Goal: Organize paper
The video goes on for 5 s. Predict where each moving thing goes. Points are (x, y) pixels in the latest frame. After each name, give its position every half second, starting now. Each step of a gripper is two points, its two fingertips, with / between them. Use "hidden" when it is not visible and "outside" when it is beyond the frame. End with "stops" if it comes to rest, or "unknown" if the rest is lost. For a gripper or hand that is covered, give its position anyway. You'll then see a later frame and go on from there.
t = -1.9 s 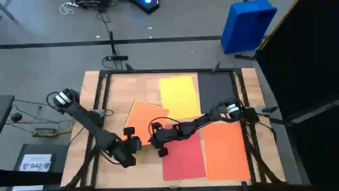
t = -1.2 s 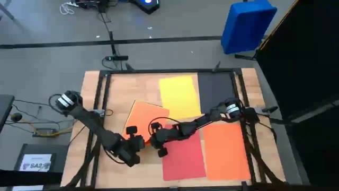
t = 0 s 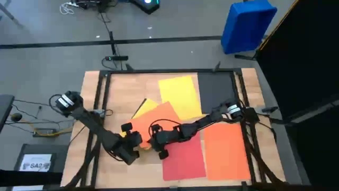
orange paper sheet: (156, 125) (158, 123) (158, 122) (156, 122) (153, 118) (152, 121) (156, 130) (162, 136) (166, 140) (162, 138) (160, 137)
robot's left gripper: (139, 138)/(139, 138) (139, 138)/(139, 138) (140, 139)/(140, 139) (143, 139)/(143, 139) (146, 142)/(146, 142) (144, 146)/(144, 146) (146, 151)/(146, 157) (143, 153)/(142, 162) (127, 134)/(129, 142) (139, 133)/(141, 140) (143, 131)/(146, 137)
robot's right gripper: (149, 146)/(148, 143) (156, 148)/(155, 139) (161, 135)/(161, 128) (158, 130)/(158, 130) (153, 121)/(153, 121) (155, 124)/(155, 124) (160, 132)/(160, 132) (161, 134)/(161, 134) (162, 138)/(162, 138) (160, 134)/(160, 134) (158, 132)/(158, 132)

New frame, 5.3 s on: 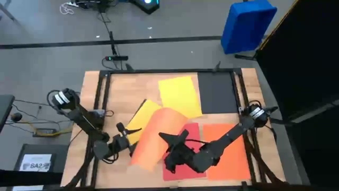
orange paper sheet: (159, 138) (160, 138) (161, 137) (157, 140) (155, 142) (162, 142) (176, 143) (190, 142) (196, 139) (203, 137) (211, 138)
robot's left gripper: (142, 130)/(145, 136) (141, 128)/(145, 135) (145, 127)/(147, 132) (142, 131)/(142, 131) (139, 136)/(139, 136) (147, 137)/(147, 137) (165, 133)/(165, 133) (182, 136)/(182, 136) (192, 129)/(192, 129) (198, 129)/(198, 129) (205, 131)/(205, 131)
robot's right gripper: (159, 133)/(159, 133) (163, 131)/(163, 131) (170, 132)/(170, 132) (166, 141)/(166, 141) (167, 150)/(167, 150) (180, 144)/(180, 144) (195, 141)/(195, 141) (204, 131)/(204, 131) (210, 121)/(210, 121) (216, 125)/(216, 125) (215, 123)/(215, 123)

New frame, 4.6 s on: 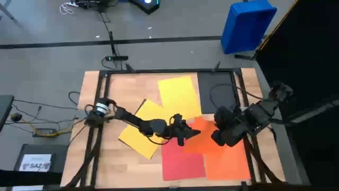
orange paper sheet: (206, 136) (212, 139) (214, 143) (209, 150) (205, 152) (205, 154) (203, 157) (203, 160) stops
robot's left gripper: (200, 131)/(200, 131) (205, 131)/(205, 131) (205, 130)/(205, 130) (205, 133)/(205, 133) (204, 134)/(204, 134) (203, 135)/(203, 136) (201, 139)/(201, 142) (196, 139)/(196, 142) (195, 131)/(195, 134) (180, 134)/(180, 138) (178, 150)/(177, 153)
robot's right gripper: (216, 125)/(216, 125) (214, 123)/(215, 122) (216, 121)/(218, 117) (215, 119)/(217, 115) (212, 147)/(213, 143) (216, 152)/(218, 149) (218, 153)/(221, 150) (216, 152)/(218, 149) (212, 156)/(214, 152) (211, 156)/(213, 152) (200, 165)/(200, 161)

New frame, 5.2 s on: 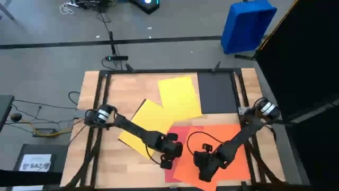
orange paper sheet: (202, 160) (209, 160) (217, 157) (218, 157) (218, 157) (221, 155) (225, 153) (226, 152) (225, 150) stops
robot's right gripper: (198, 167)/(199, 163) (209, 169)/(209, 165) (221, 162)/(222, 158) (196, 158)/(197, 154) (191, 158)/(192, 154) (201, 160)/(201, 156) (207, 160)/(207, 156) (209, 158)/(208, 154) (206, 155)/(206, 151) (205, 148)/(205, 144) (199, 140)/(200, 136)

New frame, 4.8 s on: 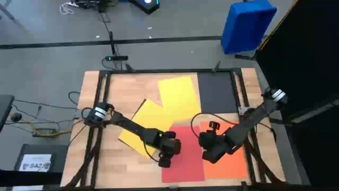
yellow paper sheet: (148, 128) (148, 128) (148, 128) (147, 127) (148, 127) (149, 127) (149, 128) (148, 128) (147, 133) (145, 141) (141, 141)
black paper sheet: (147, 128) (147, 128) (147, 128) (147, 127) (148, 127) (148, 127) (149, 128) (148, 128) (147, 133) (145, 141) (141, 141)
robot's left gripper: (174, 151)/(174, 155) (165, 130)/(164, 133) (142, 119)/(143, 122) (138, 121)/(139, 123) (138, 120)/(139, 123) (139, 121)/(140, 123) (142, 120)/(143, 123) (141, 119)/(142, 122) (136, 127)/(137, 129) (133, 138)/(134, 140) (132, 137)/(132, 137)
robot's right gripper: (202, 142)/(202, 138) (187, 137)/(188, 133) (176, 115)/(178, 112) (174, 117)/(175, 115) (175, 117)/(177, 115) (174, 117)/(176, 115) (176, 117)/(177, 115) (173, 118)/(174, 116) (169, 120)/(171, 119) (174, 116)/(176, 114) (171, 112)/(174, 110)

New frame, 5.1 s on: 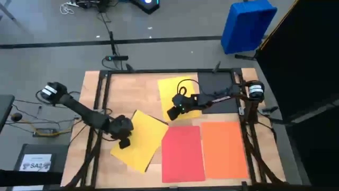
yellow paper sheet: (140, 140) (139, 138) (138, 138) (137, 139) (136, 142) (136, 143) stops
black paper sheet: (140, 140) (139, 138) (138, 138) (137, 139) (136, 141) (136, 143) stops
robot's left gripper: (131, 134)/(131, 134) (126, 129)/(126, 130) (131, 142)/(131, 142) (128, 145)/(128, 145) (127, 147)/(127, 147) (128, 148)/(128, 149) (128, 150)/(128, 150) stops
robot's right gripper: (170, 111)/(173, 110) (166, 116)/(168, 114) (167, 125)/(170, 122) (170, 112)/(175, 110) (171, 115)/(174, 109) (180, 110)/(180, 104) (182, 113)/(181, 107) (179, 111)/(180, 106) (168, 113)/(169, 108) (155, 129)/(158, 125) (154, 128)/(157, 125)

